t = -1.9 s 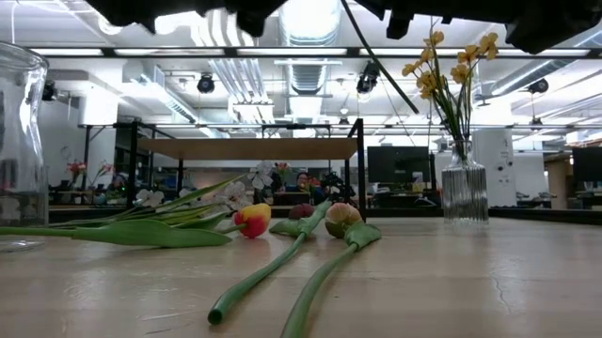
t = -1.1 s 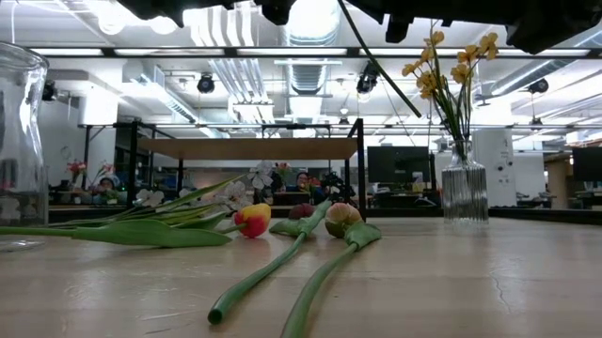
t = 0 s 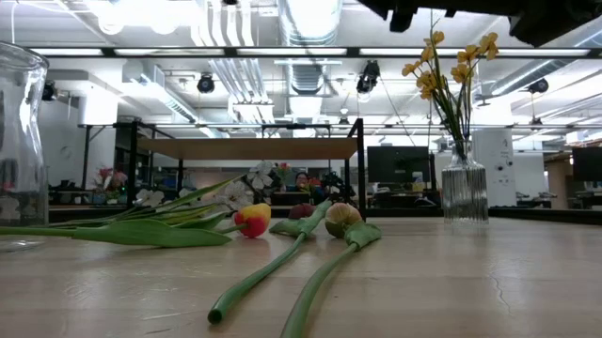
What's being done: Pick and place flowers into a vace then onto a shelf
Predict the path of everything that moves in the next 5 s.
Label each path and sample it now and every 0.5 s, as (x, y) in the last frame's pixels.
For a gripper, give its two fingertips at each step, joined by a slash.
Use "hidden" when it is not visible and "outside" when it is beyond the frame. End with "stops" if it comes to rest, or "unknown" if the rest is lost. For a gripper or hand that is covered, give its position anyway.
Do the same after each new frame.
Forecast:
red flower with green stem: hidden hidden hidden hidden (45, 15) (32, 26) (32, 54) (33, 64) stops
robot's left gripper: outside outside outside outside outside outside outside outside outside outside (283, 0)/outside
robot's right gripper: outside outside outside outside outside outside/(356, 4) outside/(357, 5) outside/(357, 5) (355, 5)/(361, 14) (359, 13)/(364, 20) (361, 10)/(366, 17)

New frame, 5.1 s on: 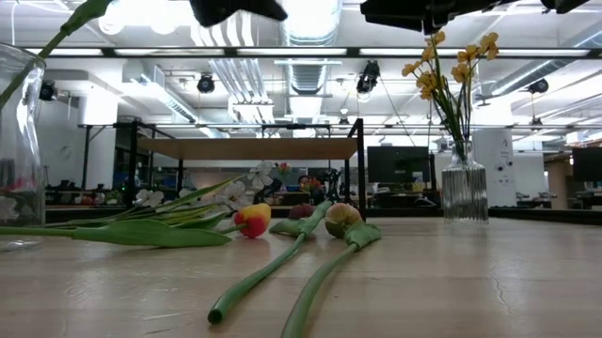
red flower with green stem: (33, 65) (34, 66) (49, 89) (23, 86) (29, 89) stops
large clear glass vase: (7, 148) (8, 148) (26, 147) stops
robot's left gripper: (282, 13)/outside (276, 64)/(286, 43) (272, 95)/(284, 85) (279, 35)/(288, 17) (188, 77)/(198, 75) (142, 145)/(149, 150) (124, 190)/(130, 194) (112, 211)/(120, 216) (110, 229)/(121, 233) (119, 226)/(123, 228) (127, 224)/(127, 224)

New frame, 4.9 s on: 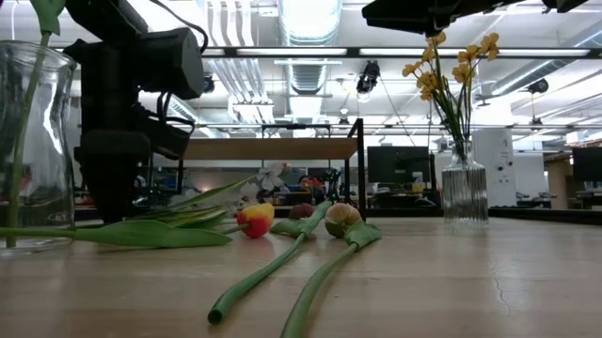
red flower with green stem: (30, 90) (30, 90) (30, 90) (30, 90) (30, 90) (30, 90) (30, 90) (37, 100) (50, 100) (67, 96) (81, 92)
white flower sprig: (184, 206) (175, 194) (209, 115) (217, 46) (175, 15) (100, 8) (83, 11) (77, 42) (80, 54) (87, 52) (97, 49)
large clear glass vase: (26, 147) (26, 147) (26, 147) (26, 147) (26, 147) (26, 147) (26, 147) (37, 145) (51, 144) (67, 142) (77, 141)
red and yellow tulip: (152, 232) (157, 233) (163, 234) (163, 234) (163, 234) (163, 234) (163, 234) (163, 234) stops
robot's left gripper: (127, 223)/(128, 223) (142, 201)/(142, 201) (194, 126)/(194, 126) (262, 29)/(262, 29) outside outside outside outside outside outside outside

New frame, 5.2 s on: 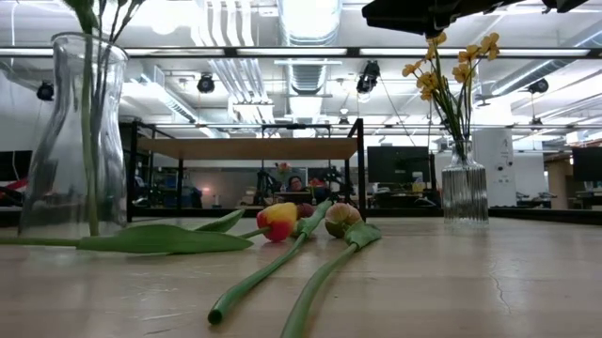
white flower sprig: (101, 47) (103, 49) (92, 63) stops
pale pink tulip: (339, 257) (339, 257) (339, 257) (339, 257) (339, 257) (339, 257) (339, 257) (339, 257) (339, 257) (339, 257) (368, 254)
robot's left gripper: outside outside outside outside (130, 7)/outside (120, 42)/(100, 30) (120, 39)/(100, 27) (119, 56)/(99, 47) (118, 64)/(98, 56) stops
robot's right gripper: (363, 15)/(367, 23) (363, 15)/(367, 23) (363, 15)/(367, 23) (363, 15)/(367, 23) (363, 15)/(368, 23) outside/(363, 8) (341, 4)/(347, 23) (336, 65)/(366, 86) (341, 169)/(382, 178) (335, 233)/(379, 237) (366, 245)/(388, 245)

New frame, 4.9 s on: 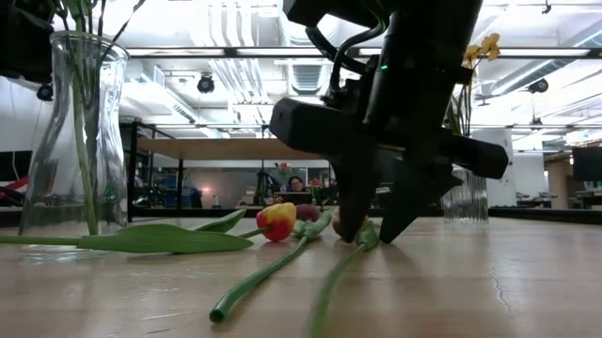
pale pink tulip: (348, 257) (450, 241) (400, 84) (409, 56) (394, 45) (413, 43) (419, 47) (418, 54) (424, 60) (434, 64) (444, 69)
small ribbed glass vase: (465, 186) (465, 186) (465, 186) (465, 186) (465, 186) (465, 186) (465, 186) (465, 186) (471, 186) (487, 186) (503, 186)
yellow flower sprig: (454, 105) (454, 105) (454, 105) (454, 105) (454, 105) (454, 105) (455, 105) (456, 105) (462, 104) (476, 102) (491, 100)
robot's right gripper: (353, 242)/(385, 243) (404, 232)/(405, 232) (349, 61)/(349, 62) (363, 45)/(363, 46) (349, 24)/(349, 25) (397, 5)/(397, 6) (402, 17)/(402, 17) (401, 29)/(401, 29) (402, 43)/(402, 43) (406, 46)/(406, 46) (420, 42)/(420, 42)

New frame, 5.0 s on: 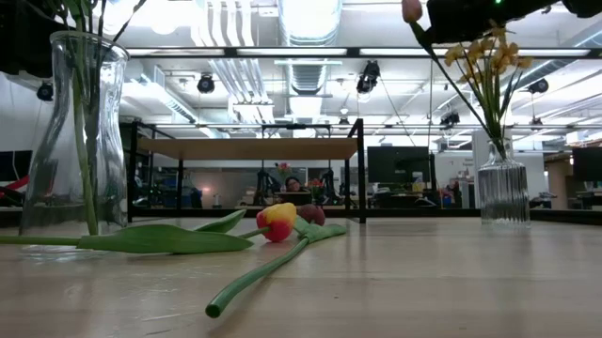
pale pink tulip: (444, 69) (452, 75) (460, 82) (464, 86) (465, 87) (463, 97) (434, 172) (417, 217) stops
small ribbed glass vase: (503, 186) (515, 186) (527, 185) (535, 185) (540, 185) stops
yellow flower sprig: (491, 100) (500, 100) (510, 100) (517, 100) (523, 98) (528, 97) stops
robot's right gripper: (420, 42)/(420, 42) (435, 48)/(436, 48) (437, 60)/(438, 60) (440, 71)/(440, 71) (439, 68)/(440, 68) (433, 63)/(442, 63) (436, 53)/(445, 54) (427, 33)/(435, 37) outside/(414, 5) outside/(389, 4) (359, 37)/(383, 49)

